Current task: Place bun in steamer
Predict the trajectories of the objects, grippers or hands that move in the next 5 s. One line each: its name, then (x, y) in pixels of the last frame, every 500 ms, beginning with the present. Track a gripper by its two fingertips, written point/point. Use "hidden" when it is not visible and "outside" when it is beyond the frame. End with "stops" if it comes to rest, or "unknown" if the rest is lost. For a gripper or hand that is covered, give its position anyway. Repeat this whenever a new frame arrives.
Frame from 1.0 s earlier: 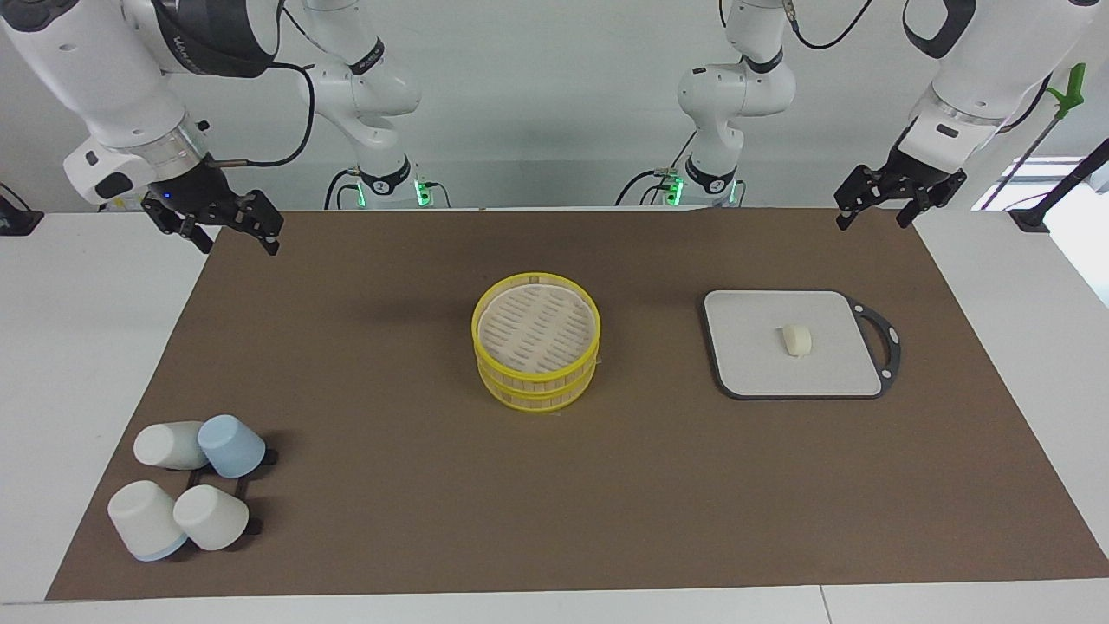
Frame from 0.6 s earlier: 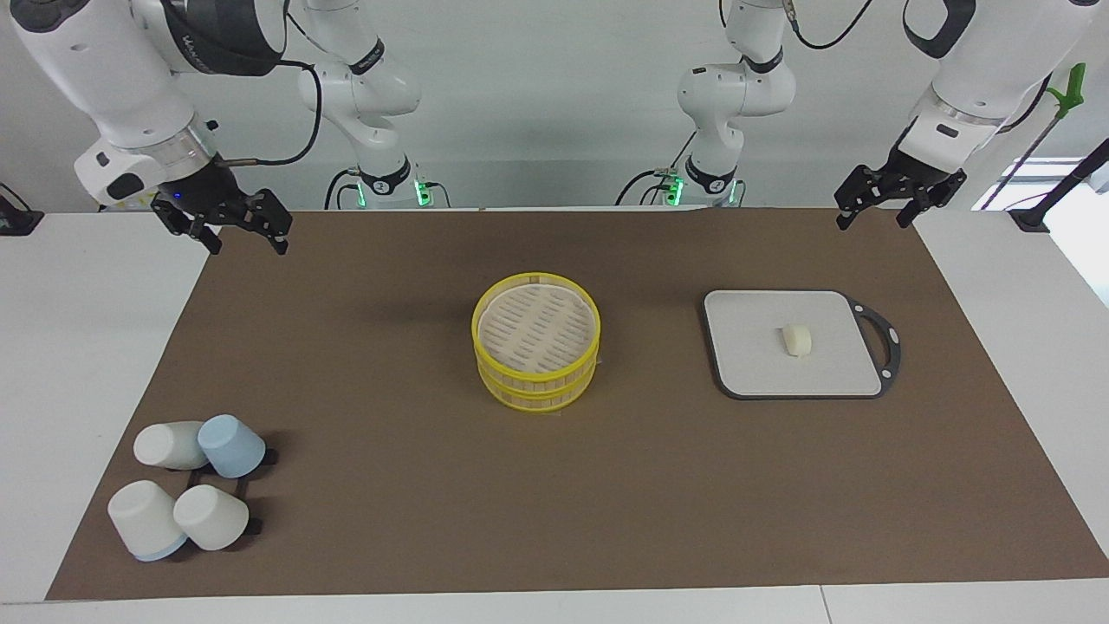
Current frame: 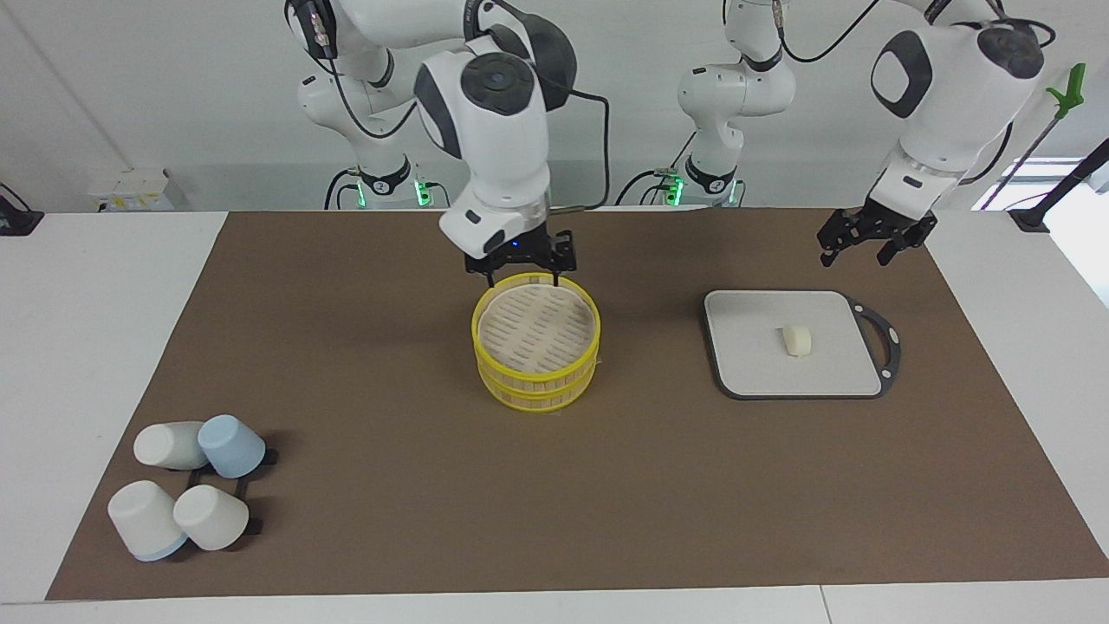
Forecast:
yellow-rimmed steamer lid: (537, 331) (537, 331) (537, 331) (537, 331) (518, 329) (401, 325) (268, 332) (254, 335) (278, 331) (403, 328) (523, 325)
small white bun: (795, 340) (795, 340) (797, 341) (799, 343) (801, 341) (768, 323) (600, 329) (549, 350) (548, 348) (548, 348) hidden
robot's left gripper: (829, 263)/(882, 261) (793, 318)/(838, 316) (783, 338)/(827, 337) (788, 344)/(811, 344) (798, 341)/(810, 341) (760, 323)/(772, 320) (581, 332)/(593, 328) (538, 356)/(553, 354) (533, 351)/(578, 344) (656, 303)/(704, 288) (810, 269)/(862, 259)
robot's right gripper: (495, 285)/(553, 284) (579, 308)/(630, 307) (581, 328)/(627, 326) (584, 319)/(614, 318) (590, 321)/(595, 320) (465, 311)/(471, 310) (325, 305)/(331, 303) (315, 302)/(321, 300) (335, 301)/(341, 300) (479, 304)/(485, 304) (583, 317)/(587, 316)

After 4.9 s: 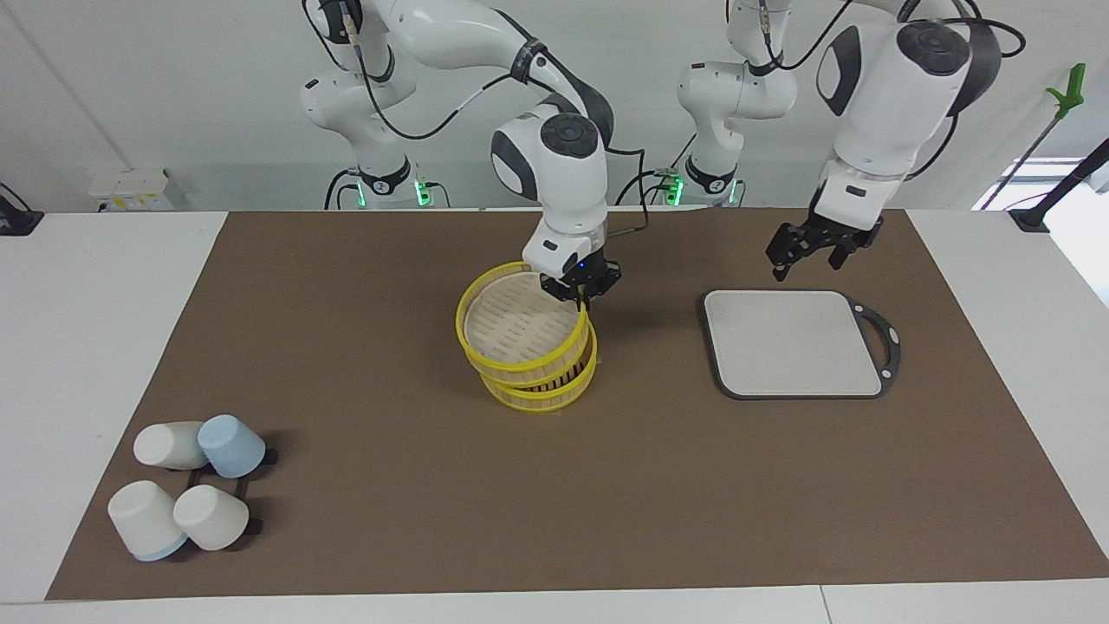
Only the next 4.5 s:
robot's left gripper: (779, 278)/(830, 267) (840, 247)/(894, 241) (833, 239)/(887, 234) (832, 250)/(886, 246) (836, 252)/(890, 248) (841, 247)/(896, 242) stops
robot's right gripper: (579, 310)/(584, 310) (583, 319)/(588, 319) (589, 321)/(594, 320) (594, 326)/(599, 325) (584, 329)/(605, 325) (533, 318)/(583, 313) (319, 272)/(378, 273) (299, 241)/(358, 241) (293, 250)/(353, 250) (264, 254)/(324, 253)

